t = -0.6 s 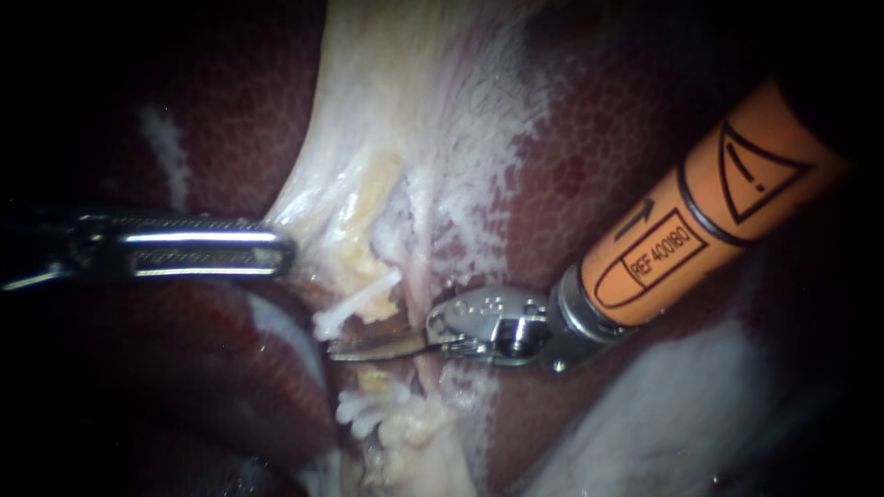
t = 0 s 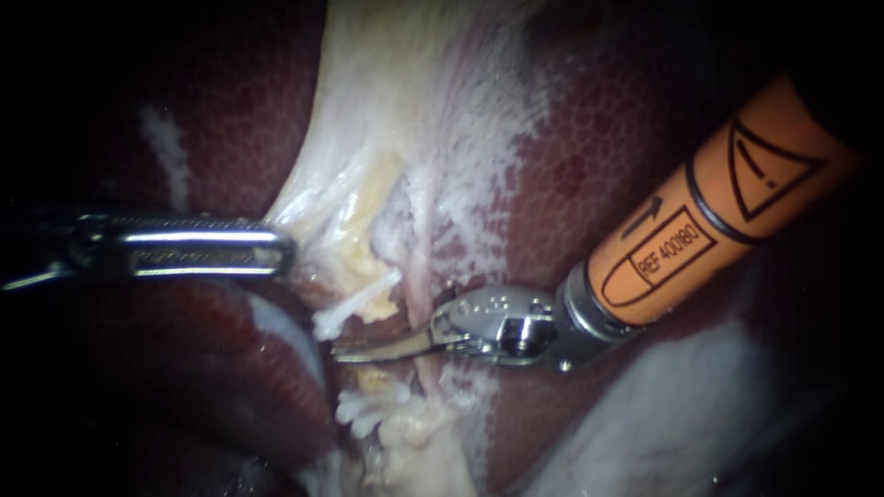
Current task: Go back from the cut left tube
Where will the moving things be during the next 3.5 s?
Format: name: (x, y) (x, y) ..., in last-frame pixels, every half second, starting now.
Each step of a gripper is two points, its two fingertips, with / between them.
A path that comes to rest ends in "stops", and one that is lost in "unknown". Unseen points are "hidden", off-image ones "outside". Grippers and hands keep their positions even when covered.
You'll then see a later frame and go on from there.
pale gallbladder: (380, 145) (380, 145) (380, 145) (380, 145) (380, 145) (383, 144) (399, 139) (412, 135)
left gripper: (294, 246)/(291, 262) (294, 245)/(291, 261) (293, 244)/(290, 260) (293, 243)/(290, 260) (293, 243)/(290, 259) (298, 239)/(295, 256) (324, 227)/(322, 243) (345, 217)/(343, 233)
right gripper: (333, 352)/(336, 359) (366, 338)/(378, 367) (400, 324)/(420, 375) (445, 301)/(471, 371) (522, 250)/(549, 332) (539, 248)/(567, 333) (536, 250)/(564, 336) (533, 253)/(562, 338)

